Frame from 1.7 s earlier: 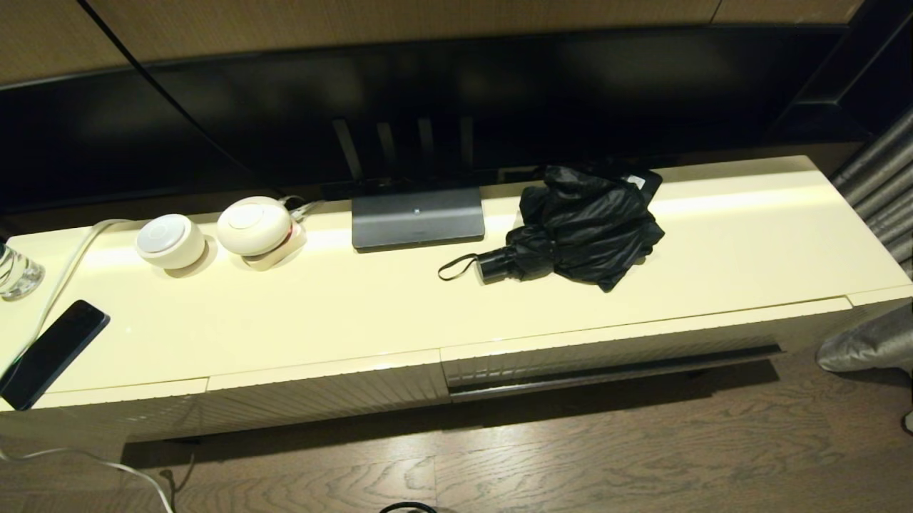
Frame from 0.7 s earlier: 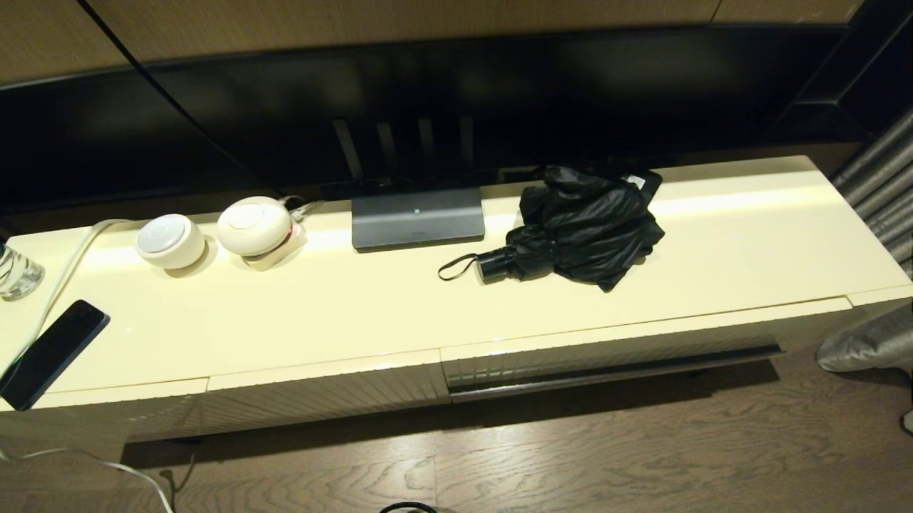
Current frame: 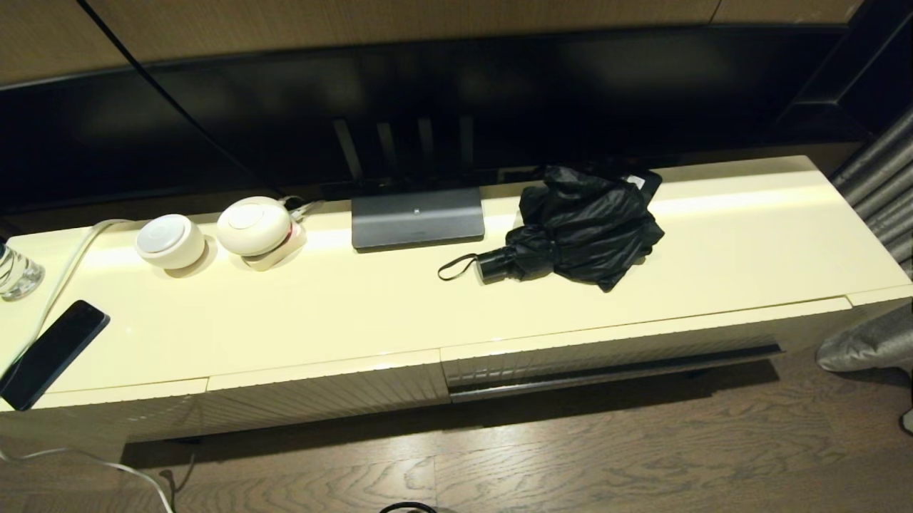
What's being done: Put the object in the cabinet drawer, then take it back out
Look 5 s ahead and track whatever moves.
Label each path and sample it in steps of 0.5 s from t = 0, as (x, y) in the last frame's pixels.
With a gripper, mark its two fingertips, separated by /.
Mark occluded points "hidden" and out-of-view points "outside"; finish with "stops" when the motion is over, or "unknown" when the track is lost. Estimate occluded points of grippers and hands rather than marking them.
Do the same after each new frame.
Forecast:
robot's right gripper: outside outside outside (815, 427)/(815, 425) (729, 431)/(728, 429) (675, 424)/(675, 422) (662, 458)/(657, 433) (660, 491)/(646, 432) (653, 496)/(637, 426) (647, 484)/(632, 413) (640, 470)/(628, 399)

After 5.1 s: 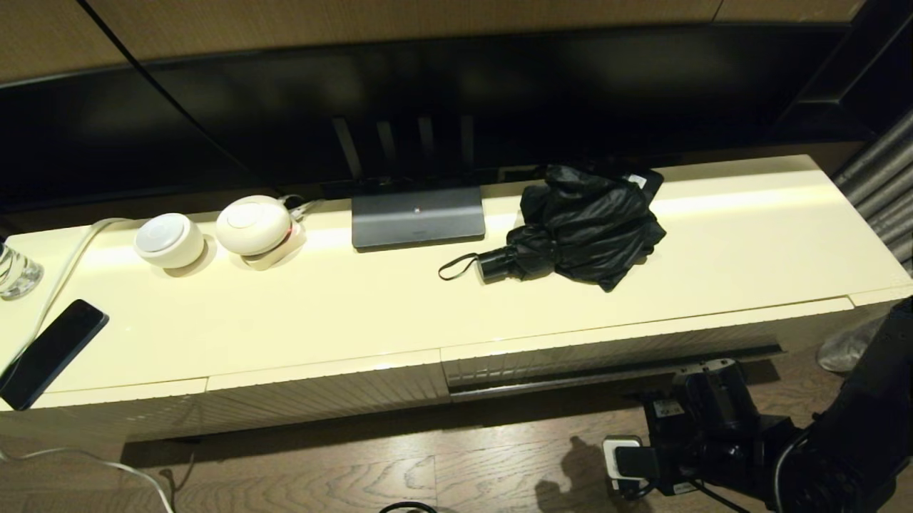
cream cabinet drawer: (632, 313) (632, 313) (632, 313) (632, 313) (632, 313) (632, 313) (632, 313) (632, 313) (632, 313) (638, 330) (646, 356)
robot's right gripper: (638, 468)/(626, 398) (629, 450)/(619, 383) (626, 446)/(617, 380) (620, 435)/(611, 371) (633, 438)/(621, 372) (639, 447)/(626, 379) (626, 434)/(616, 370) (622, 428)/(612, 366) (629, 445)/(617, 381) (639, 474)/(623, 405) (654, 510)/(634, 435)

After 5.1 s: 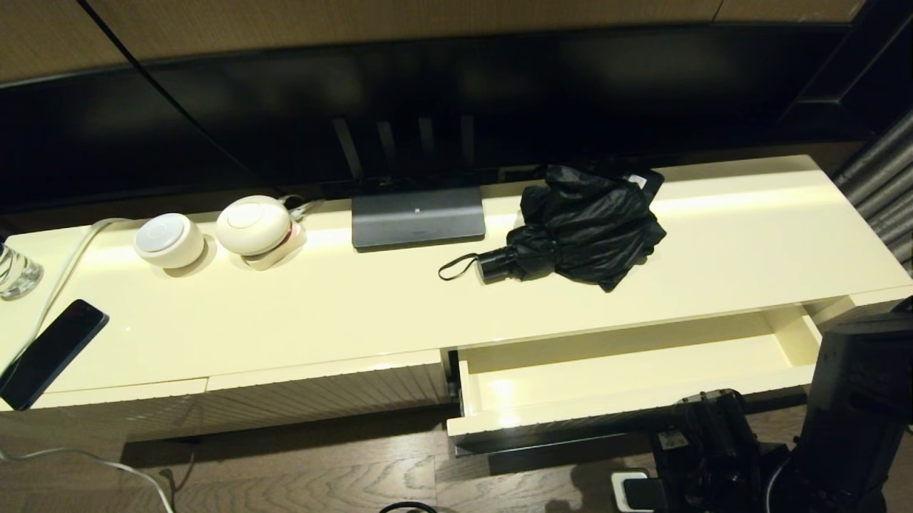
cream cabinet drawer: (648, 363) (651, 373) (652, 376) (652, 376) (652, 376) (652, 376) (652, 376) (652, 376) (652, 376) (652, 376) (660, 405)
robot's right gripper: outside/(636, 442) outside/(648, 466) outside/(665, 469) outside outside (727, 414)/(727, 412) (691, 370)/(691, 369) (676, 356)/(677, 355) (673, 376)/(673, 374) (684, 411)/(684, 410) (700, 459)/(700, 457)

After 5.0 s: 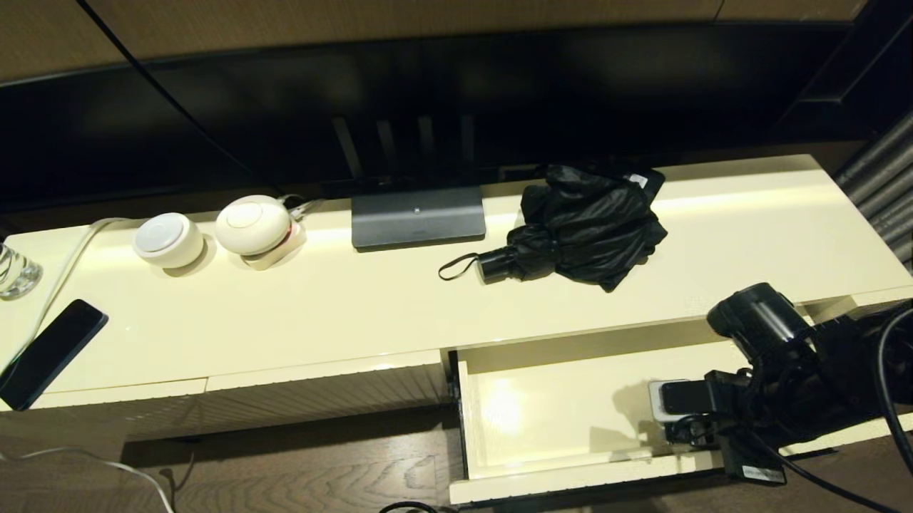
robot's right gripper: (700, 459)/(700, 457) (706, 483)/(706, 481) (687, 441)/(687, 439) (728, 400)/(727, 398) (708, 301)/(708, 299) (663, 281)/(661, 226) (633, 258)/(628, 189) (603, 264)/(595, 192) (584, 263)/(575, 193) (571, 253)/(564, 185) (571, 254)/(564, 189)

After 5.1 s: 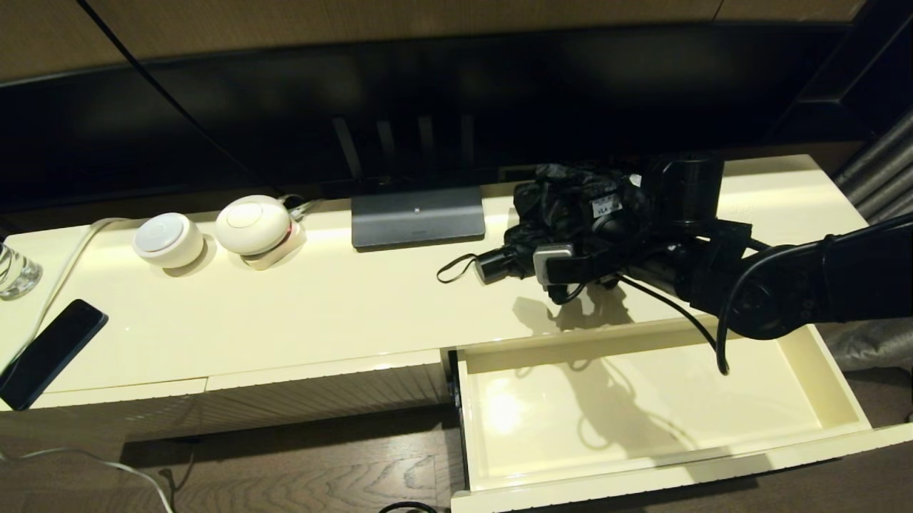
black folded umbrella: (566, 231) (569, 230) (570, 227) (581, 212) (607, 232) (648, 305) (688, 378) (687, 398) (673, 400) (662, 401) (653, 402)
robot's right gripper: (571, 252)/(565, 192) (573, 235)/(572, 223) (577, 230)/(576, 226) (587, 207)/(587, 203) (622, 237)/(622, 232) (724, 369)/(723, 362) (724, 406)/(723, 400) (703, 391)/(702, 385) (688, 405)/(685, 393) (701, 423)/(690, 364) (782, 478)/(763, 420)

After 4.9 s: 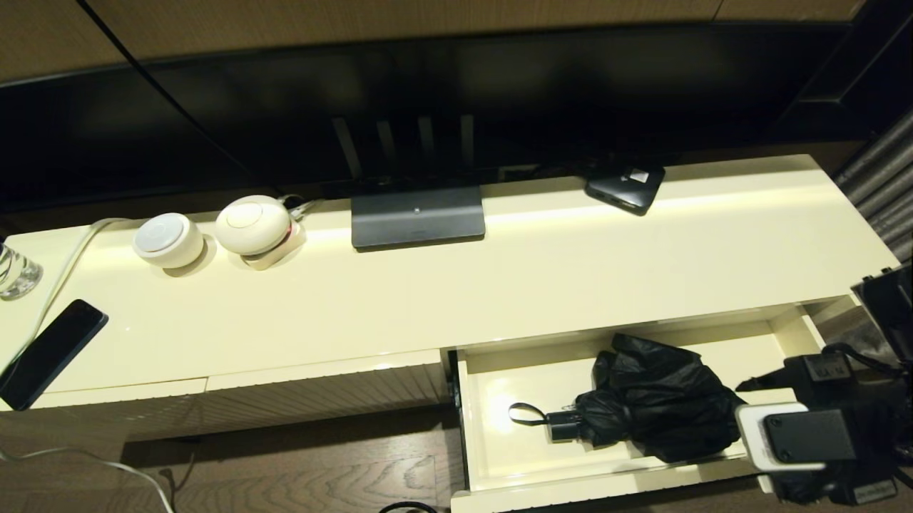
black folded umbrella: (653, 402) (653, 402) (653, 402) (653, 402) (651, 394) (641, 366) (631, 338) (625, 319) hidden hidden hidden
cream cabinet drawer: (663, 413) (663, 413) (663, 413) (663, 413) (661, 406) (653, 379) (645, 353) (638, 332) (634, 322) stops
robot's right gripper: (759, 458)/(739, 390) outside outside outside (708, 478)/(708, 476) (685, 439)/(685, 437) (659, 388)/(659, 387) (641, 356)/(641, 354) (638, 350)/(639, 348) (699, 409)/(699, 407) outside

